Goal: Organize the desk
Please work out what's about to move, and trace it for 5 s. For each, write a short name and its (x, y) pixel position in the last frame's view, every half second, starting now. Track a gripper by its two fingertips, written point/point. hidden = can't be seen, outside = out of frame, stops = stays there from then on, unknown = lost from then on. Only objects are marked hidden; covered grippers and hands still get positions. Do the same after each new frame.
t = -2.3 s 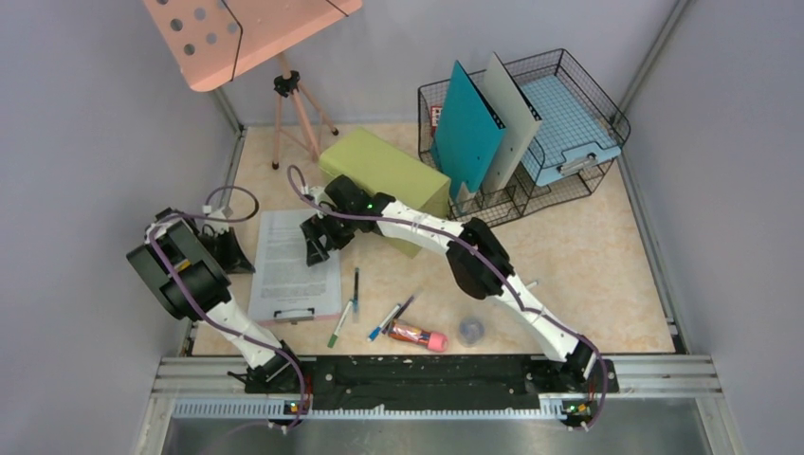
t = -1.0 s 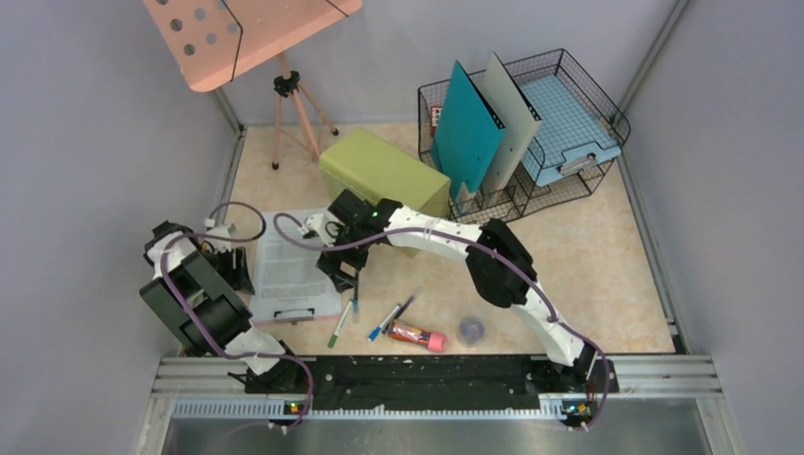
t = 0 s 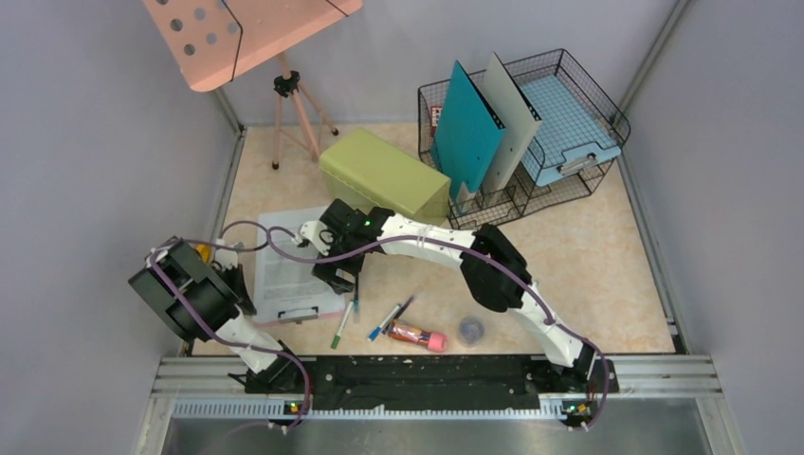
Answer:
pink clipboard with printed papers: (299, 264) (297, 263) (292, 259) stops
robot's left gripper: (256, 311)/(256, 311) (255, 293)/(255, 293) (254, 289)/(254, 289) (250, 271)/(250, 271) (249, 260)/(249, 260) (247, 254)/(247, 254) (232, 285)/(250, 275) (234, 310)/(254, 301) (243, 311)/(246, 310) (247, 309)/(247, 309) (244, 289)/(244, 289)
robot's right gripper: (338, 292)/(345, 264) (334, 289)/(342, 262) (333, 288)/(342, 260) (320, 292)/(328, 266) (321, 285)/(326, 253) (329, 295)/(332, 261) (330, 299)/(334, 266) stops

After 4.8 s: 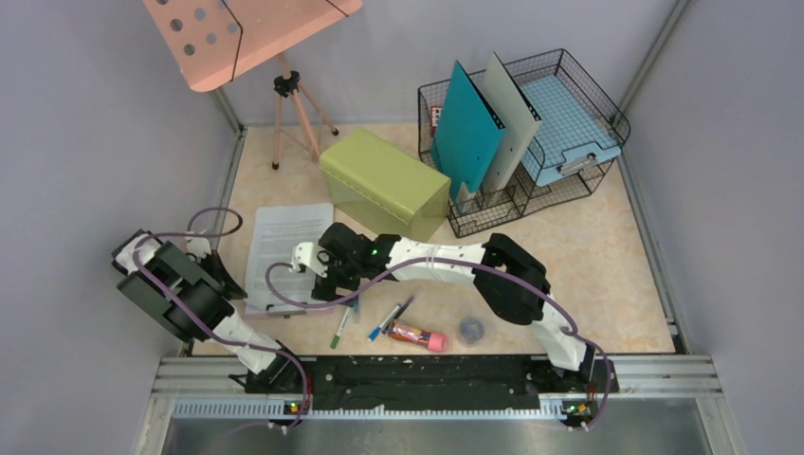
pink clipboard with printed papers: (290, 259) (288, 258) (284, 254) (284, 253) (284, 253) (283, 249) (282, 245) (280, 241) (281, 226) (330, 181) (367, 174)
robot's left gripper: (247, 295)/(247, 295) (244, 288)/(244, 288) (240, 275)/(240, 275) (240, 274)/(240, 274) (240, 274)/(240, 274) (240, 274)/(240, 274) (235, 271)/(235, 271) (198, 254)/(218, 242) (178, 216)/(206, 201) (209, 176)/(241, 181) (263, 161)/(288, 179)
robot's right gripper: (333, 301)/(336, 268) (331, 303)/(333, 269) (319, 317)/(319, 280) (318, 313)/(318, 277) (316, 310)/(318, 276) (317, 298)/(318, 274) (319, 280)/(319, 279) (321, 262)/(321, 262) (329, 235)/(329, 234) (365, 172)/(365, 172) (392, 152)/(392, 151)

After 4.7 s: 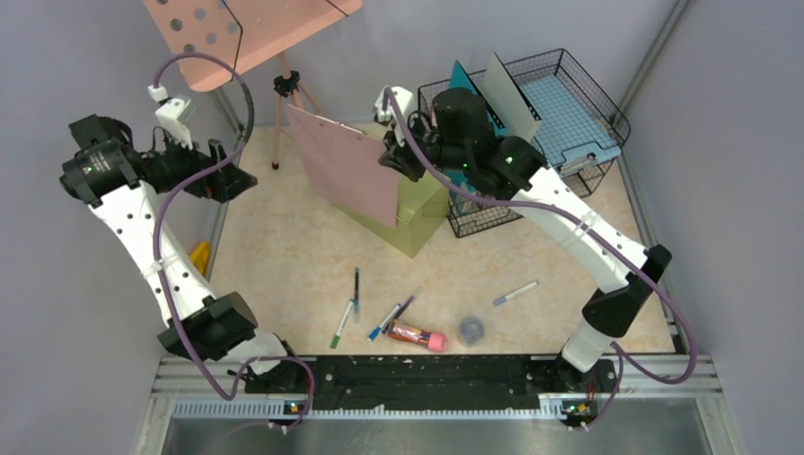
pink clipboard with printed papers: (347, 166) (385, 180) (397, 176) (403, 168) (390, 139) (359, 109) (352, 134) (355, 132) (360, 134) (368, 135) (394, 127)
robot's left gripper: (227, 167)/(256, 178) (285, 150)/(306, 173) (335, 172)/(348, 192) (378, 175)/(383, 193) (377, 169)/(377, 169) (325, 124)/(325, 124) (340, 148)/(340, 148) (354, 153)/(354, 153) (354, 153)/(354, 153) (368, 160)/(368, 160) (367, 156)/(371, 170)
robot's right gripper: (380, 158)/(381, 158) (402, 148)/(402, 148) (418, 130)/(418, 129) (431, 117)/(432, 117) (447, 108)/(449, 104) (471, 97)/(482, 91) (466, 103)/(473, 105) (442, 128)/(450, 137) (424, 143)/(433, 153) (419, 147)/(422, 151) (429, 148)/(429, 149)

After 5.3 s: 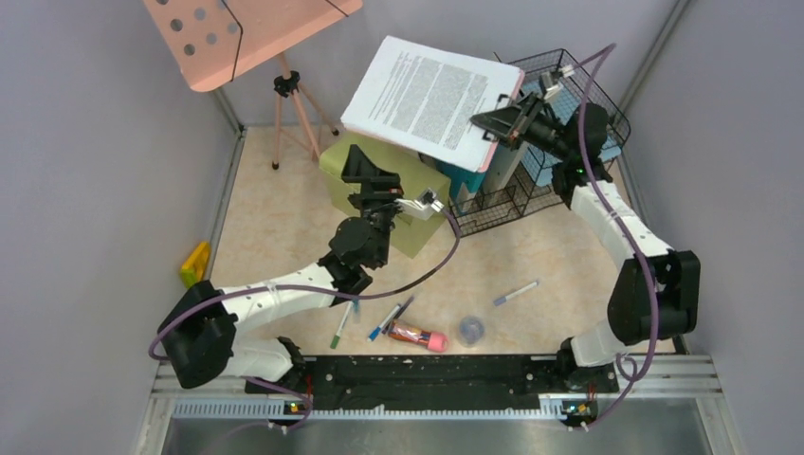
pink clipboard with printed papers: (432, 104) (543, 63) (597, 74) (607, 92) (598, 111) (591, 113) (583, 111) (578, 111) stops
robot's right gripper: (472, 118)/(472, 119) (590, 87)/(589, 88) (619, 106)/(618, 107) (618, 118)/(618, 120) (607, 135)/(607, 136) (599, 135)/(599, 136) (587, 135)/(587, 136) (581, 131)/(581, 133) (579, 129)/(578, 130) (575, 134)/(575, 136) (573, 133)/(572, 136)

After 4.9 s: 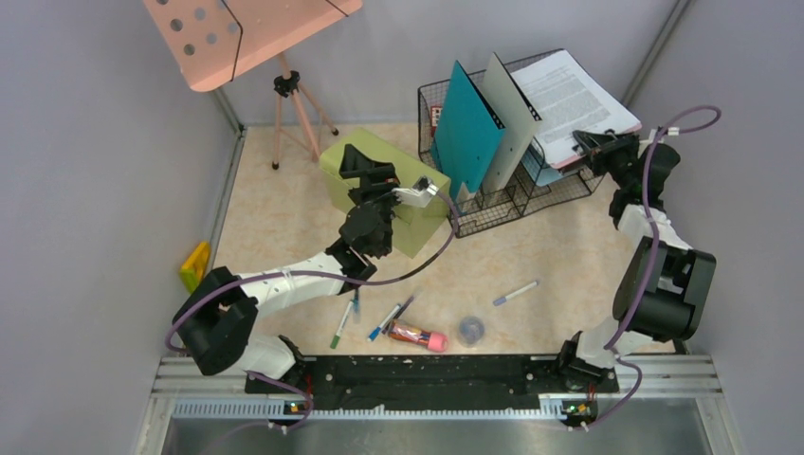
robot's left gripper: (350, 145)/(365, 168) (350, 145)/(364, 167) (348, 145)/(363, 167) (346, 144)/(362, 166) (338, 145)/(358, 167) (330, 146)/(354, 169) (333, 148)/(357, 171) (333, 149)/(356, 172) (331, 148)/(354, 171) (317, 150)/(344, 173) (311, 153)/(341, 174)
robot's right gripper: (574, 134)/(574, 135) (562, 134)/(562, 148) (565, 131)/(568, 151) (597, 136)/(607, 158) (627, 97)/(641, 113) (568, 93)/(580, 103) (565, 88)/(578, 95) (561, 99)/(574, 104) (560, 98)/(576, 105) (571, 98)/(588, 107) (582, 82)/(603, 89)

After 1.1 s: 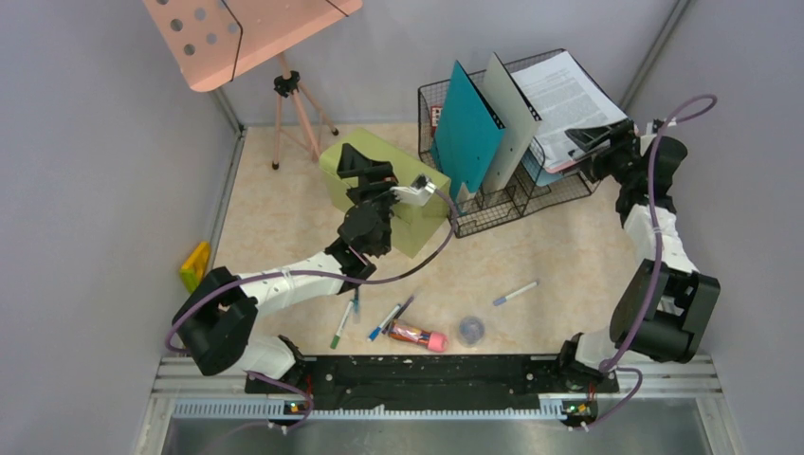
robot's left gripper: (348, 145)/(363, 166) (345, 144)/(361, 165) (335, 144)/(357, 166) (330, 147)/(354, 170) (334, 148)/(357, 172) (333, 149)/(356, 172) (330, 148)/(353, 171) (313, 149)/(342, 171) (310, 153)/(340, 174) stops
robot's right gripper: (569, 131)/(573, 152) (605, 133)/(616, 155) (623, 90)/(637, 104) (564, 93)/(576, 102) (564, 88)/(577, 95) (562, 101)/(575, 106) (560, 97)/(576, 105) (572, 99)/(589, 108) (589, 73)/(612, 78) (593, 83)/(620, 86) (602, 97)/(606, 98)

